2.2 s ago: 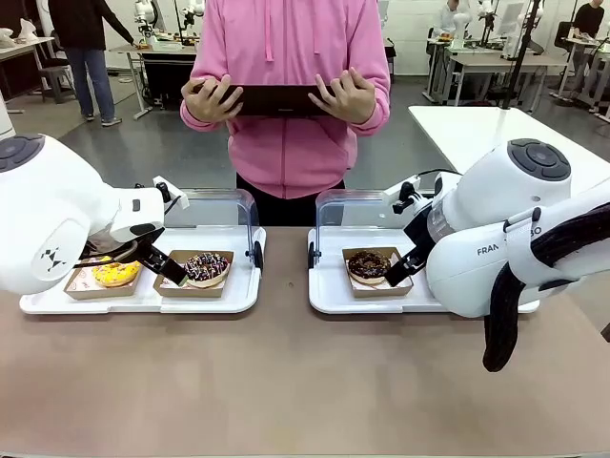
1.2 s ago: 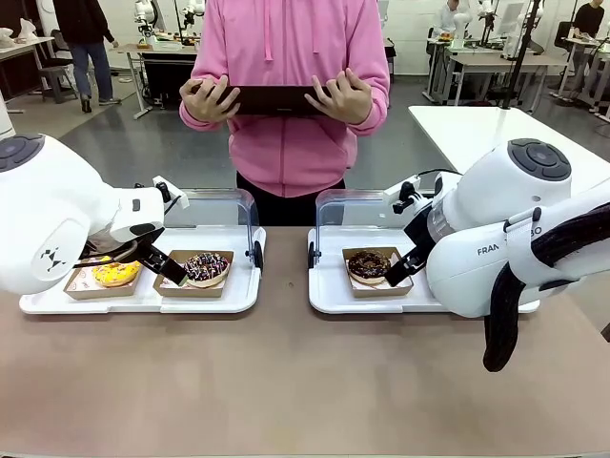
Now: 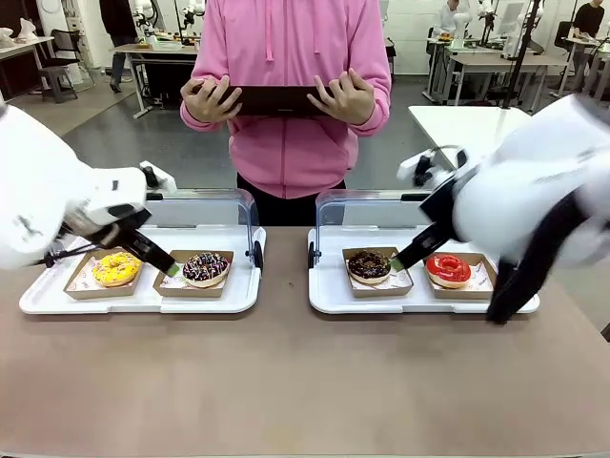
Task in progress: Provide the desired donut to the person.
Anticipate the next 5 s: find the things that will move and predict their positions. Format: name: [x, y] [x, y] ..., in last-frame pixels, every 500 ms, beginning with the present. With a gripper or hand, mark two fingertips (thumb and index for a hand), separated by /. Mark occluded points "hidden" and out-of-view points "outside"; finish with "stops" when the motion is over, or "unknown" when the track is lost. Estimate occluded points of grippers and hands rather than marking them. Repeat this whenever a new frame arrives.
dark brown serving tray: [275, 101] [277, 100] [277, 100] [276, 99] [276, 100] [276, 101] [277, 102] [276, 104] [268, 109] [259, 117] [246, 121]
human hand on the left: [201, 81]/[213, 81] [203, 80]/[213, 80] [202, 80]/[213, 80] [202, 79]/[213, 79] [203, 81]/[213, 81] [203, 83]/[213, 82] [203, 83]/[214, 82] [205, 86]/[217, 88] [206, 98]/[216, 117] [190, 110]/[197, 127] [176, 113]/[184, 131]
human hand on the right: [351, 70]/[343, 73] [352, 69]/[344, 71] [352, 68]/[344, 71] [351, 67]/[343, 71] [350, 69]/[343, 72] [350, 71]/[343, 73] [350, 72]/[343, 75] [351, 77]/[342, 78] [369, 103]/[355, 97] [419, 151]/[446, 155] [440, 171]/[461, 186]
robot's left gripper: [175, 273]/[145, 253] [110, 238]/[91, 220] [64, 208]/[49, 194] [35, 211]/[21, 194] [21, 209]/[7, 192] [19, 208]/[3, 189] stops
robot's right gripper: [424, 245]/[395, 266] [506, 191]/[490, 215] [537, 192]/[523, 219] [566, 186]/[557, 212] [570, 179]/[562, 205] [569, 174]/[561, 201] stops

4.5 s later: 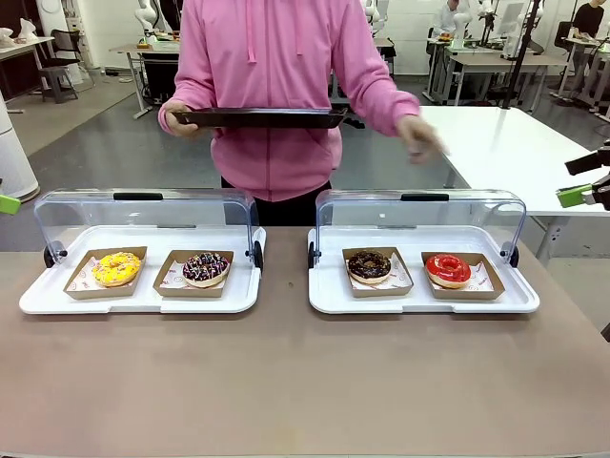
dark brown serving tray: [259, 117] [246, 121] [245, 121] [263, 117] [267, 118] [272, 118] stops
human hand on the left: [190, 110]/[197, 127] [176, 113]/[184, 131] [176, 115]/[184, 132] [195, 113]/[202, 130] [199, 113]/[207, 130] [203, 113]/[212, 130] stops
human hand on the right: [419, 151]/[446, 155] [440, 171]/[461, 186] [438, 171]/[457, 187] [439, 168]/[457, 186] stops
robot's right gripper: [568, 171]/[560, 199] [568, 171]/[560, 199] [568, 171]/[560, 199] [569, 171]/[560, 199] [569, 171]/[561, 199] [548, 178]/[543, 211] [515, 237]/[519, 271] [517, 268]/[528, 301] [503, 271]/[511, 304] [490, 277]/[499, 310] [491, 273]/[499, 306]

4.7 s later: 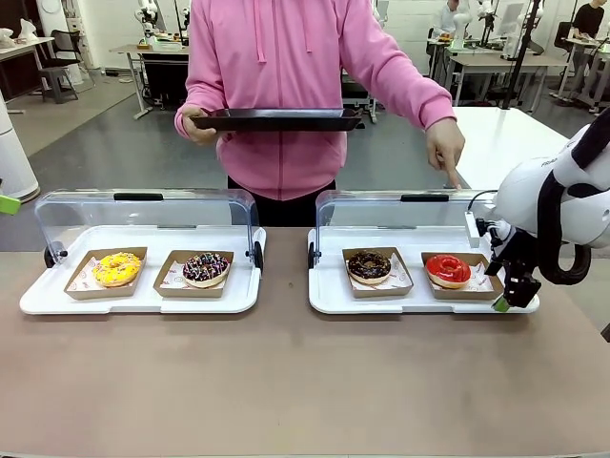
red glazed donut in a cardboard box: [461, 276] [461, 276] [461, 274] [460, 272] [460, 270] [465, 253] [473, 233] [474, 223] [472, 219] stops
dark brown serving tray: [275, 120] [275, 120] [275, 120] [275, 121] [275, 121] [270, 122] [264, 124] [264, 126] [270, 129] [273, 149] [277, 177]
human hand on the left: [206, 114]/[215, 132] [206, 114]/[215, 132] [206, 115]/[215, 132] [206, 116]/[215, 133] [207, 116]/[215, 133] [203, 117]/[210, 134] [198, 117]/[203, 134] [200, 119]/[200, 134] [206, 121]/[201, 133] [193, 135]/[190, 149] [184, 164]/[185, 179]
human hand on the right: [441, 167]/[458, 188] [441, 167]/[458, 188] [441, 167]/[458, 188] [441, 167]/[458, 188] [441, 167]/[458, 188] [404, 151]/[415, 170] [358, 131]/[361, 148] [341, 124]/[343, 139] [345, 126]/[350, 138] [359, 149]/[366, 159] [372, 172]/[380, 182]
robot's right gripper: [490, 276]/[498, 309] [491, 272]/[498, 305] [488, 287]/[489, 294] [487, 290]/[488, 293] [489, 292]/[489, 292] [493, 280]/[493, 281] [517, 267]/[518, 268] [526, 238]/[527, 239] stops

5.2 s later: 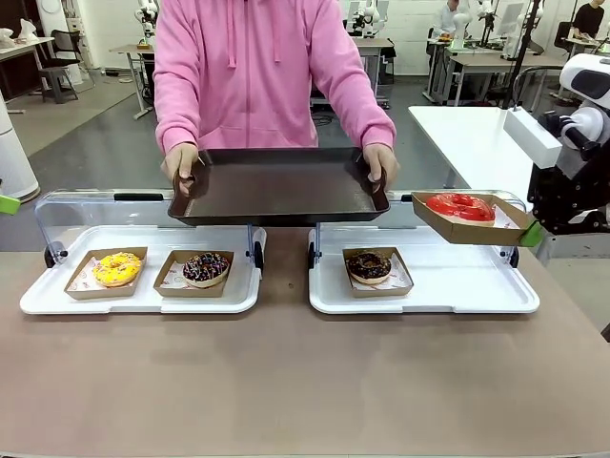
red glazed donut in a cardboard box: [471, 218] [453, 204] [436, 190] [389, 167] [340, 161] [322, 171] [319, 177] [318, 180] [318, 170] [316, 145] [312, 143]
dark brown serving tray: [279, 187] [279, 187] [279, 187] [279, 187] [279, 187] [279, 187] [279, 187] [279, 186] [279, 175] [275, 149] [273, 147]
human hand on the left: [185, 177]/[186, 192] [185, 177]/[186, 192] [185, 177]/[186, 193] [185, 177]/[186, 193] [185, 177]/[186, 193] [185, 177]/[186, 193] [185, 177]/[186, 193] [185, 175]/[186, 192] [189, 165]/[189, 180] [200, 140]/[198, 153] [201, 141]/[194, 149]
human hand on the right: [376, 178]/[383, 189] [376, 179]/[384, 189] [376, 179]/[384, 189] [376, 179]/[384, 189] [376, 179]/[385, 189] [376, 178]/[385, 189] [376, 178]/[385, 189] [377, 177]/[385, 188] [376, 167]/[382, 178] [365, 144]/[370, 155] [358, 141]/[363, 154]
robot's right gripper: [525, 242]/[526, 243] [525, 242]/[526, 243] [523, 239]/[523, 240] [426, 183]/[426, 184] [370, 177]/[370, 178] [351, 187]/[351, 188] [345, 181]/[348, 201] [342, 163]/[348, 195] [342, 164]/[349, 198] stops

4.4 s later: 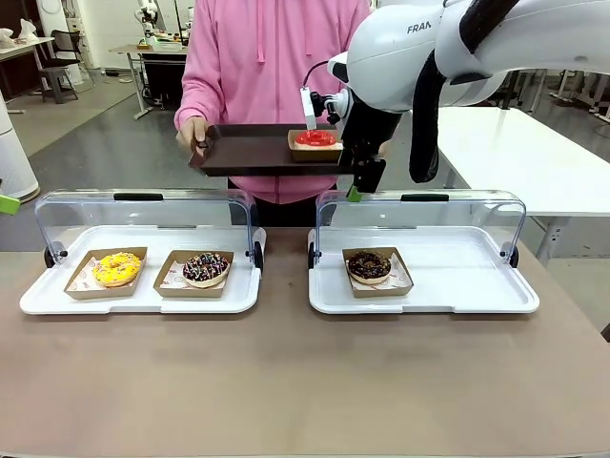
red glazed donut in a cardboard box: [316, 145] [313, 143] [310, 141] [307, 139] [307, 140] [308, 140] [311, 139] [314, 139] [318, 137] [333, 135] [325, 135]
dark brown serving tray: [275, 150] [274, 147] [272, 144] [271, 142] [272, 143] [273, 143] [276, 143] [279, 142] [284, 141] [299, 139] [290, 140]
human hand on the left: [200, 140]/[198, 154] [200, 141]/[195, 150] [201, 141]/[191, 146] [201, 141]/[189, 143] [201, 142]/[189, 144] [201, 143]/[189, 144] [204, 142]/[192, 144] [207, 141]/[194, 145] [166, 154]/[143, 166] [126, 169]/[93, 190] [125, 168]/[93, 190]
human hand on the right: [367, 144]/[372, 156] [359, 142]/[364, 155] [351, 139]/[357, 153] [345, 138]/[351, 153] [345, 139]/[352, 154] [345, 140]/[353, 155] [349, 143]/[357, 153] [352, 146]/[361, 151] [356, 145]/[365, 149] [371, 141]/[380, 145] [362, 142]/[372, 147]
robot's right gripper: [345, 166]/[352, 200] [343, 166]/[351, 200] [343, 166]/[351, 200] [377, 121]/[378, 155] [531, 125]/[528, 157] [546, 168]/[538, 198] [550, 173]/[544, 205] stops

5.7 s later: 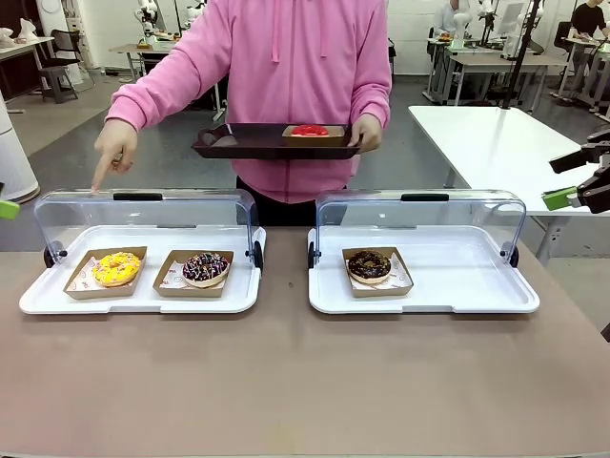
red glazed donut in a cardboard box: [314, 136] [305, 140] stops
dark brown serving tray: [277, 141] [269, 144] [266, 146] stops
human hand on the right: [351, 144]/[359, 151] [342, 147]/[350, 153] stops
robot's left gripper: [15, 211]/[1, 190] outside outside/[4, 249] [18, 286]/[40, 245] [57, 295]/[74, 257] [62, 308]/[79, 270] [64, 302]/[80, 266] [69, 303]/[83, 268] [72, 301]/[83, 275] [79, 298]/[83, 289] [82, 294]/[82, 294]

